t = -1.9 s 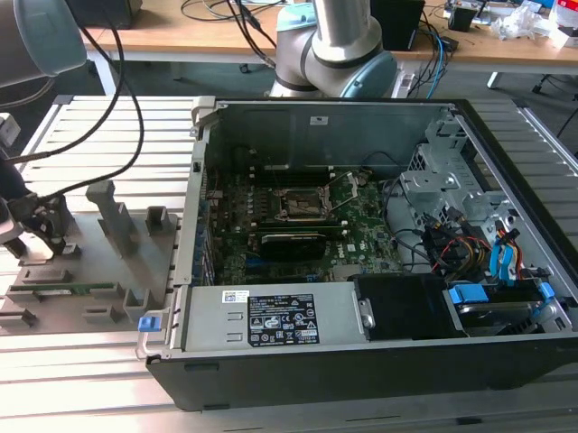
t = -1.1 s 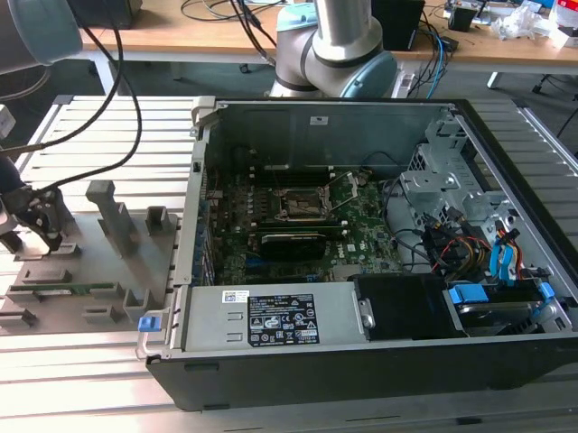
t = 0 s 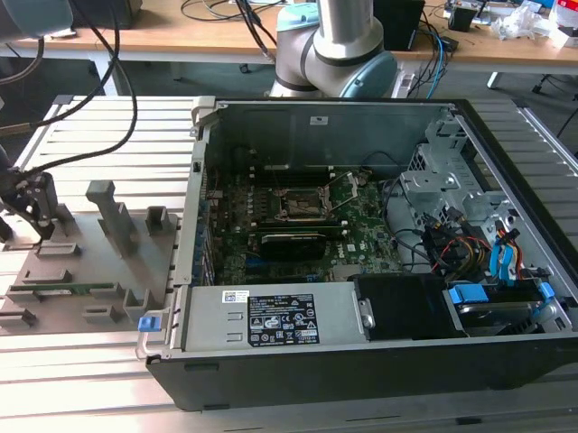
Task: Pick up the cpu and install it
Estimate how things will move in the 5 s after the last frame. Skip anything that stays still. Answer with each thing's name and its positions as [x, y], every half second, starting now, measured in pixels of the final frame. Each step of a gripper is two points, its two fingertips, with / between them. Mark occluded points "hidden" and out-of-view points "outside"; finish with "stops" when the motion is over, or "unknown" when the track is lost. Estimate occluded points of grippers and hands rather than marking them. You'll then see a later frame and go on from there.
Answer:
silver square CPU chip: [23, 235] [20, 231] [15, 225] [12, 221] [9, 217] [6, 213] [3, 210] [2, 206] [1, 203] [0, 199] hidden
gripper: [46, 240]/[11, 243] [43, 236]/[8, 239] [40, 231]/[3, 234] [37, 228]/[1, 231] [34, 224]/outside [31, 220]/outside [28, 216]/outside [25, 212]/outside [23, 210]/outside [19, 205]/outside [17, 202]/outside

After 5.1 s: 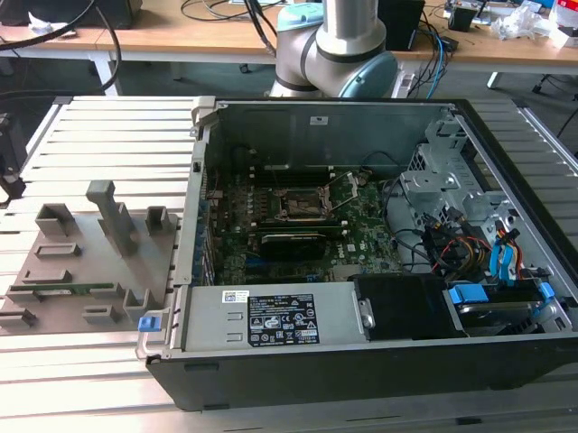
silver square CPU chip: hidden hidden hidden hidden hidden hidden hidden hidden hidden [32, 141] [50, 140]
gripper: [16, 201]/outside [12, 196]/outside [5, 187]/outside [0, 180]/outside outside outside outside outside [20, 151]/outside [52, 150]/[7, 152] [78, 149]/[34, 151]

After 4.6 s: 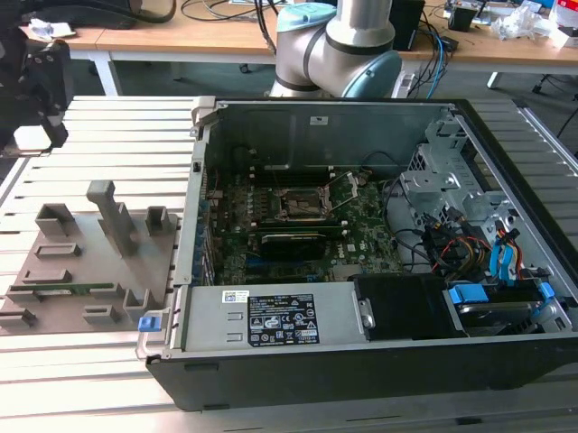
silver square CPU chip: [32, 141] [54, 139] [77, 138] [100, 137] [123, 136] [146, 136] [168, 135] [190, 134] [214, 133] [233, 133] [249, 132]
gripper: [58, 150]/[13, 152] [81, 149]/[37, 151] [96, 148]/[53, 151] [123, 147]/[80, 149] [146, 146]/[103, 148] [167, 145]/[125, 147] [190, 145]/[148, 147] [213, 144]/[172, 146] [236, 143]/[196, 145] [252, 143]/[212, 145] [269, 141]/[230, 143]

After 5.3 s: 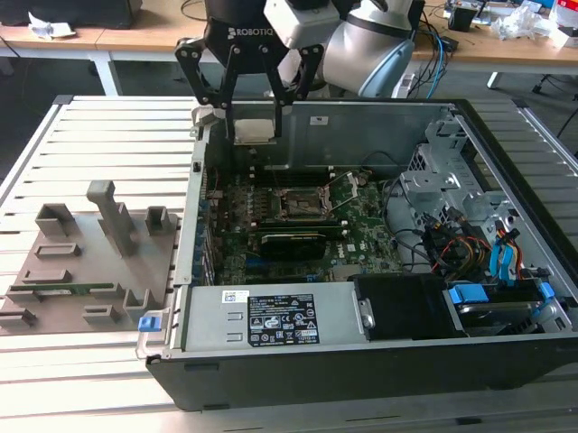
silver square CPU chip: [255, 132] [258, 124] [264, 120] [275, 122] [288, 129] [296, 131] [309, 137] [322, 143] [326, 147] [326, 152] [326, 154]
gripper: [273, 141]/[234, 143] [275, 130]/[237, 131] [281, 130]/[243, 132] [290, 131]/[253, 133] [303, 138]/[268, 140] [311, 141]/[276, 142] [322, 145]/[288, 146] [336, 151]/[302, 152] [342, 156]/[310, 158] [340, 161]/[309, 163] [339, 163]/[308, 164]

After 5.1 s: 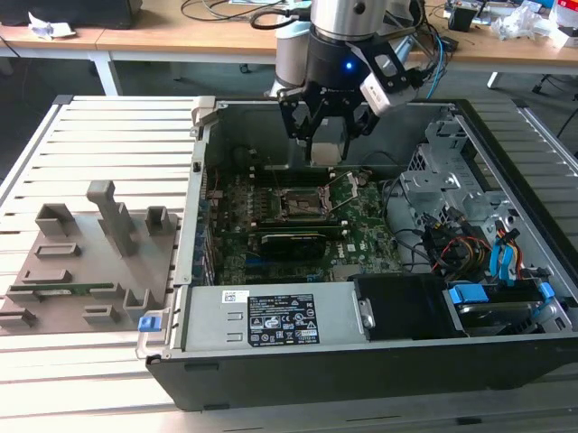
gripper: [338, 164]/[308, 165] [338, 168]/[307, 169] [337, 172]/[307, 173] stops

